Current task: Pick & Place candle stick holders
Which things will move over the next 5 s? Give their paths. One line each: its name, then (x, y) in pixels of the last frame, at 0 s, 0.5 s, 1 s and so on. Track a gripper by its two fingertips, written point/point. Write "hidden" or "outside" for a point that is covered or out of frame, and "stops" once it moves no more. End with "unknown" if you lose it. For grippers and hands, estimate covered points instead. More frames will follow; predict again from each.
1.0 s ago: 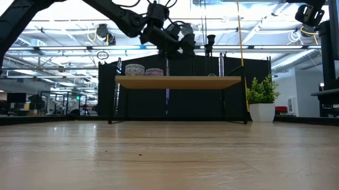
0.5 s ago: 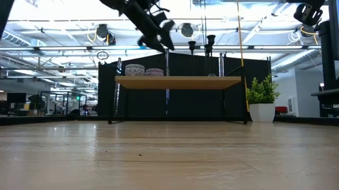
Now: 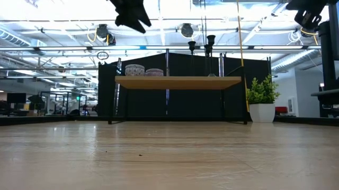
robot's left gripper: (146, 34)/(151, 28) (125, 35)/(128, 23) (103, 33)/(103, 17) (103, 29)/(101, 14) (105, 23)/(100, 9) (104, 36)/(96, 21) (106, 50)/(100, 38) (99, 35)/(89, 21) (82, 33)/(69, 20) (86, 51)/(78, 41) (87, 57)/(79, 47)
robot's right gripper: (287, 19)/(287, 19) (283, 36)/(283, 36) (287, 23)/(287, 23) (279, 19)/(279, 19) (276, 27)/(276, 27) (273, 48)/(273, 48) (264, 68)/(264, 68) (260, 64)/(260, 64) (260, 63)/(260, 63) (260, 63)/(260, 63) (260, 67)/(260, 67)

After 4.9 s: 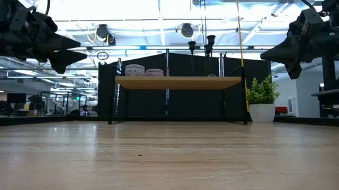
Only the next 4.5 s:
robot's right gripper: (261, 65)/(261, 65) (261, 68)/(261, 68) (263, 76)/(263, 76) stops

